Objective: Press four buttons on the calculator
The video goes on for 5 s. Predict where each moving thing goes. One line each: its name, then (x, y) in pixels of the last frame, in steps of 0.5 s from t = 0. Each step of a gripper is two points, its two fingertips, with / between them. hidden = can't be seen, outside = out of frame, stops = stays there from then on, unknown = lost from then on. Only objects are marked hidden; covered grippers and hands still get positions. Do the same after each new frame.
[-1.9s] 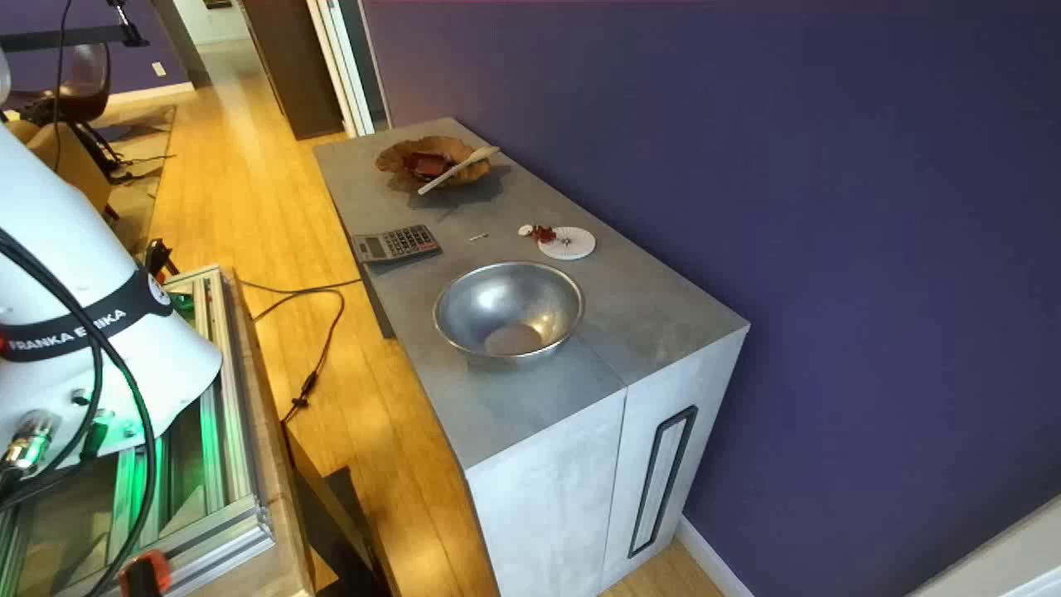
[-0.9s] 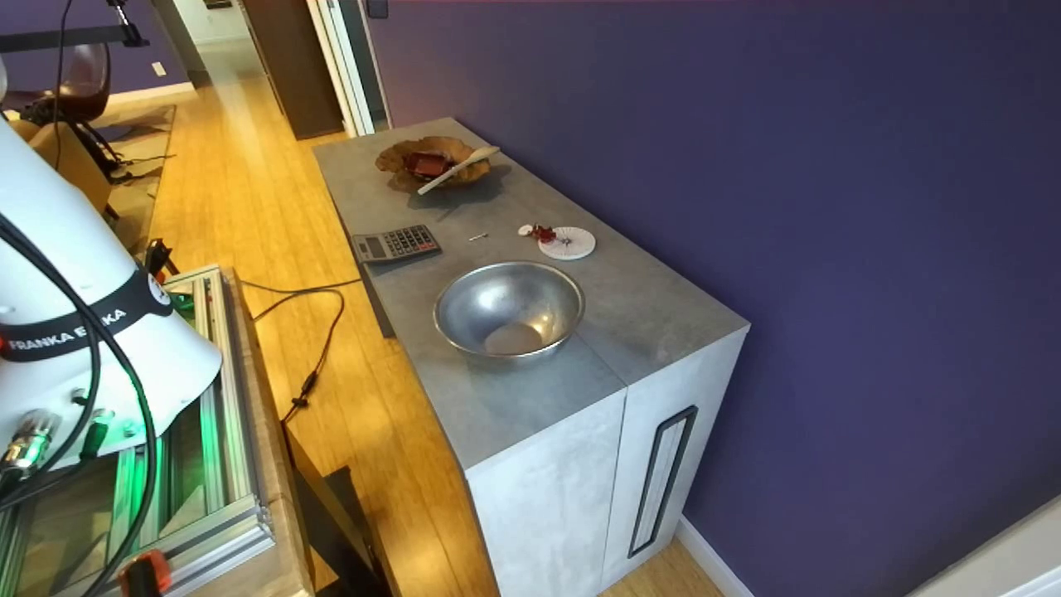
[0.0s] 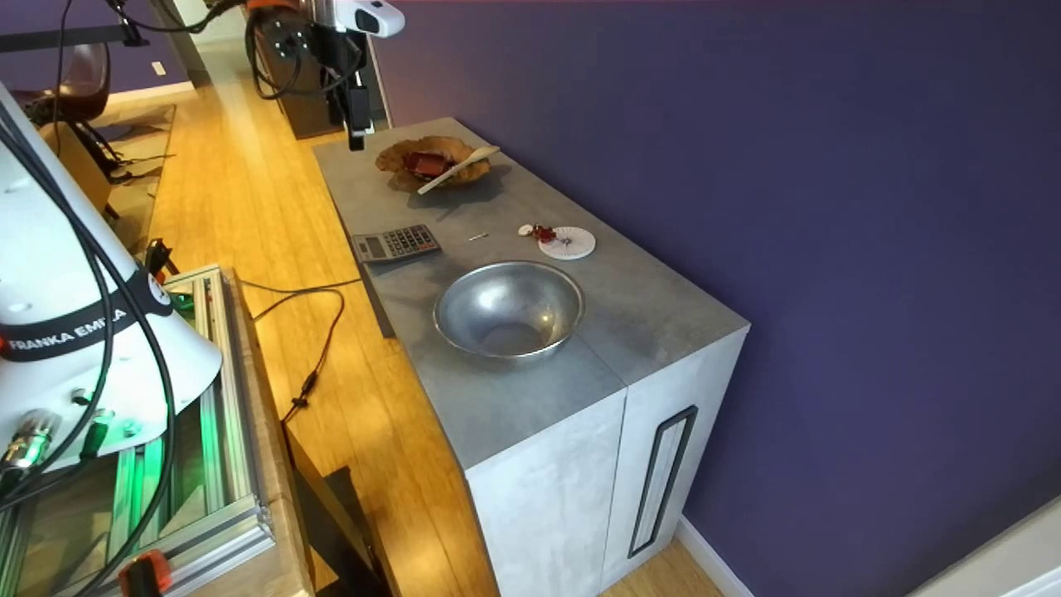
gripper: (357, 148)/(339, 125) (360, 161)/(342, 138) (366, 183)/(351, 163) (373, 193)/(366, 186) (380, 207)/(380, 206) (391, 220)/(390, 220) (401, 228)/(401, 228) (402, 233)/(402, 233) (404, 237)/(404, 237) stops

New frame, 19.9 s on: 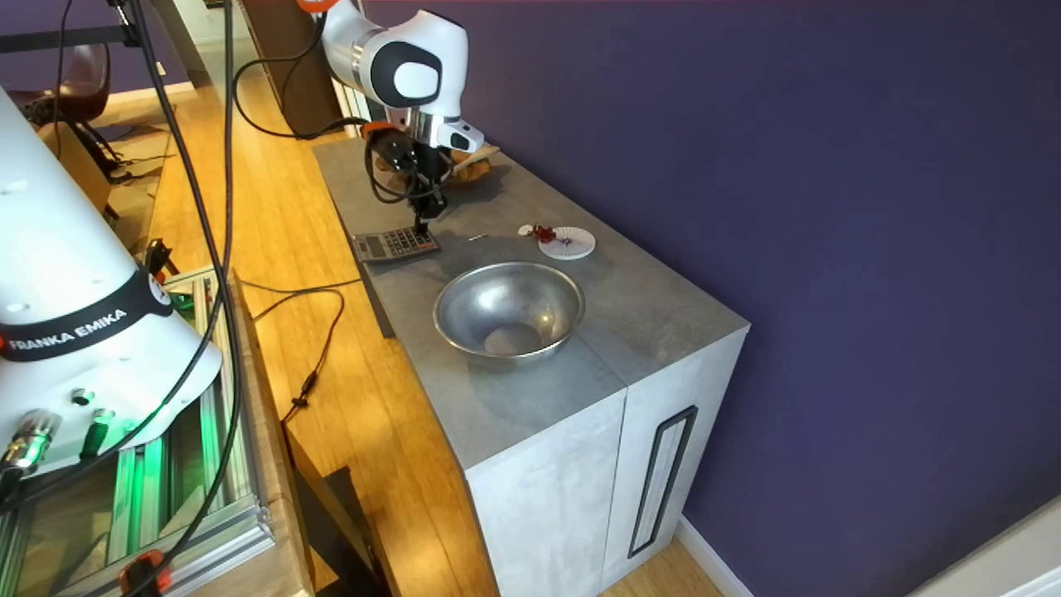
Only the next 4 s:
gripper: (422, 233)/(421, 232) (422, 233)/(422, 233) (422, 233)/(422, 233) (422, 233)/(422, 233) (422, 233)/(422, 233) (422, 233)/(422, 233) (422, 230)/(416, 222) (411, 215)/(396, 195) (388, 190)/(370, 169)

